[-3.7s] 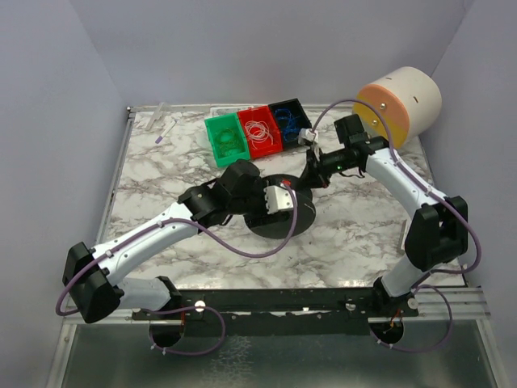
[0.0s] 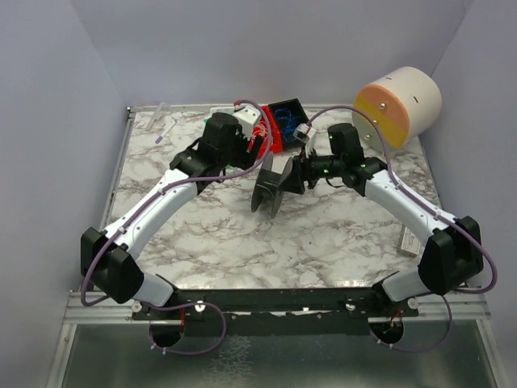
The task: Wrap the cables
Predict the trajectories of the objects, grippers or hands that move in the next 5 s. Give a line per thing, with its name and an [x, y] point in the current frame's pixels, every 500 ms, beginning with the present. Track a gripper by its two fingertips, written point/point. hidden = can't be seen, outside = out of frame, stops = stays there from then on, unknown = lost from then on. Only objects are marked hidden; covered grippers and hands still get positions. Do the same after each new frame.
robot's left gripper: [231, 144]/[253, 155] [245, 163]/[264, 175] [246, 171]/[263, 181] [246, 174]/[263, 184] [246, 175]/[262, 185] [249, 167]/[265, 177] [246, 170]/[260, 179] [243, 169]/[260, 181] [238, 152]/[258, 169] [241, 163]/[257, 174] [248, 169]/[259, 175]
robot's right gripper: [279, 189]/[284, 180] [295, 186]/[296, 154] [292, 184]/[280, 158] [287, 179]/[283, 172] [283, 180]/[283, 180] [284, 182]/[284, 182] [283, 180]/[283, 180] [283, 180]/[283, 180] stops

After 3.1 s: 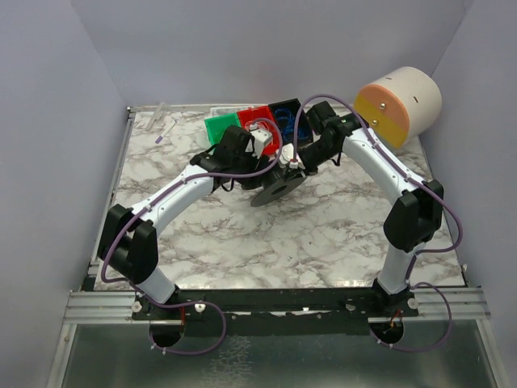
robot's left gripper: [245, 172]/[259, 180] [241, 166]/[260, 180] [238, 155]/[258, 171] [242, 162]/[258, 173] [250, 170]/[258, 175] [253, 174]/[255, 176] [255, 176]/[257, 177] [253, 168]/[253, 168] [253, 166]/[253, 166] [259, 167]/[259, 167] [259, 169]/[261, 170]
robot's right gripper: [283, 180]/[283, 180] [283, 180]/[283, 180] [281, 176]/[281, 176] [281, 177]/[281, 177] [281, 177]/[281, 177] [282, 176]/[282, 176] [282, 177]/[279, 165] [297, 184]/[296, 161] [299, 209]/[295, 188] [296, 206]/[294, 184] [296, 187]/[293, 162]

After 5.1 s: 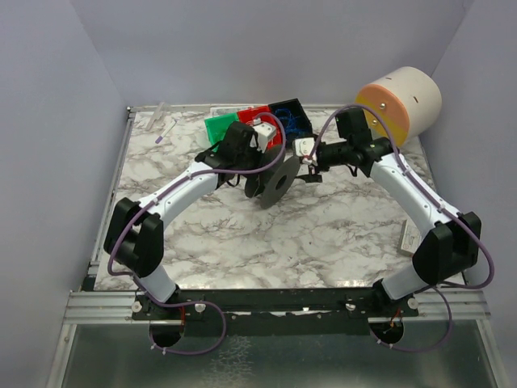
dark grey spool: [271, 176] [271, 174] [275, 163] [275, 164] [269, 158] [265, 183] [263, 182] [258, 171] [262, 163] [266, 164] [268, 161]
thin white cable: [260, 183] [261, 180] [267, 171] [268, 176] [291, 184] [287, 168] [292, 157] [278, 158] [269, 170] [266, 180] [266, 184]
robot's left gripper: [259, 169]/[260, 170] [260, 168]/[260, 168] [262, 158]/[262, 158] [260, 159]/[260, 159] [254, 154]/[254, 154] [251, 177]/[251, 177] [252, 175]/[252, 175] [248, 169]/[248, 169] [252, 157]/[252, 157] stops
robot's right gripper: [295, 177]/[292, 152] [301, 201]/[296, 177] [300, 220]/[294, 200] [295, 215]/[295, 213] [318, 186]/[318, 186] [337, 152]/[337, 152] [329, 128]/[329, 128] [294, 155]/[294, 155] [276, 186]/[276, 186] [270, 207]/[270, 207] [264, 214]/[264, 214]

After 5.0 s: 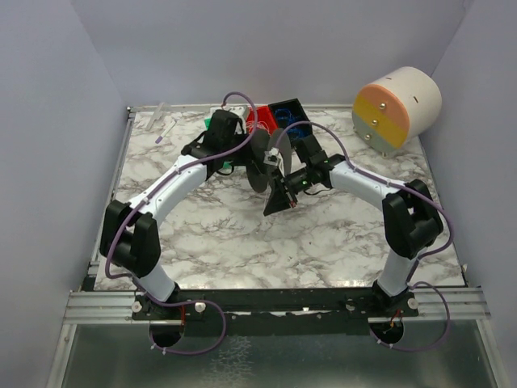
dark grey spool: [268, 161] [263, 145] [263, 147] [267, 160] [278, 179] [280, 163] [285, 158] [286, 153] [288, 149] stops
thin white cable: [266, 184] [260, 168] [263, 166] [274, 174] [279, 174] [279, 163] hidden hidden hidden hidden hidden
robot's left gripper: [254, 157]/[254, 157] [245, 145]/[245, 145] [245, 147]/[245, 147] [248, 156]/[248, 156] [262, 177]/[262, 177] [264, 158]/[264, 158] [266, 151]/[266, 151] [267, 146]/[267, 146] [270, 145]/[270, 145] [268, 139]/[268, 139] [268, 140]/[268, 140]
robot's right gripper: [264, 214]/[264, 214] [275, 204]/[275, 204] [293, 185]/[293, 185] [313, 167]/[313, 167] [320, 146]/[320, 146] [309, 156]/[314, 151] [297, 190]/[299, 177] [292, 194]/[292, 179] [289, 183]/[290, 166] [286, 173]/[292, 157] [286, 170]/[290, 156]

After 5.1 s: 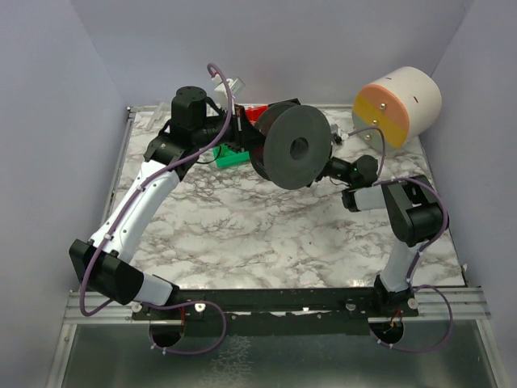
dark grey spool: [290, 145] [288, 145] [283, 138] [269, 140] [266, 153] [252, 154] [254, 154] [243, 152] [248, 140] [254, 131] [258, 117]
thin white cable: hidden hidden hidden [296, 131] [292, 128] [268, 145] [254, 166] [246, 176] [247, 165] [253, 152] [256, 138]
robot's left gripper: [268, 139]/[268, 139] [267, 141]/[267, 141] [264, 137]/[264, 137] [249, 136]/[249, 136] [250, 150]/[250, 150] [239, 151]/[239, 151] [238, 151]/[238, 151] [228, 150]/[228, 150] [231, 137]/[231, 137] [237, 133]/[237, 133] [237, 112]/[237, 112]
robot's right gripper: [285, 172]/[289, 157] [283, 171]/[284, 166] [308, 140]/[308, 140] [332, 116]/[332, 116] [331, 94]/[331, 94] [285, 146]/[285, 146] [260, 185]/[260, 185] [249, 208]/[249, 208] [250, 214]/[250, 214] [267, 195]/[267, 195] [275, 180]/[275, 180]

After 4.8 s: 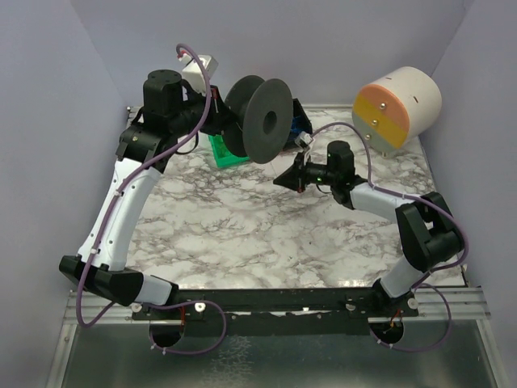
dark grey spool: [258, 119] [258, 113] [259, 115] [263, 115] [261, 114] [260, 118] [261, 131] [263, 145] [261, 156] [259, 151] [260, 144]
thin white cable: [257, 141] [254, 133] [250, 131] [254, 131] [251, 137] [249, 141] hidden [268, 137] [276, 160] [271, 153] [262, 146]
robot's left gripper: [237, 116]/[237, 116] [237, 111]/[237, 111] [240, 112]/[240, 112] [244, 113]/[244, 113] [242, 111]/[242, 111] [241, 114]/[241, 114] [240, 129]/[240, 129] [246, 141]/[246, 141] [246, 149]/[246, 149] [244, 146]/[244, 146] [246, 135]/[246, 135]
robot's right gripper: [275, 181]/[275, 181] [271, 174]/[272, 170] [271, 195]/[269, 178] [262, 195]/[261, 172] [254, 185]/[254, 176] [269, 165]/[269, 165] [293, 135]/[293, 135] [302, 119]/[302, 119] [293, 142]/[293, 142] [275, 155]/[275, 155] [253, 169]/[253, 169]

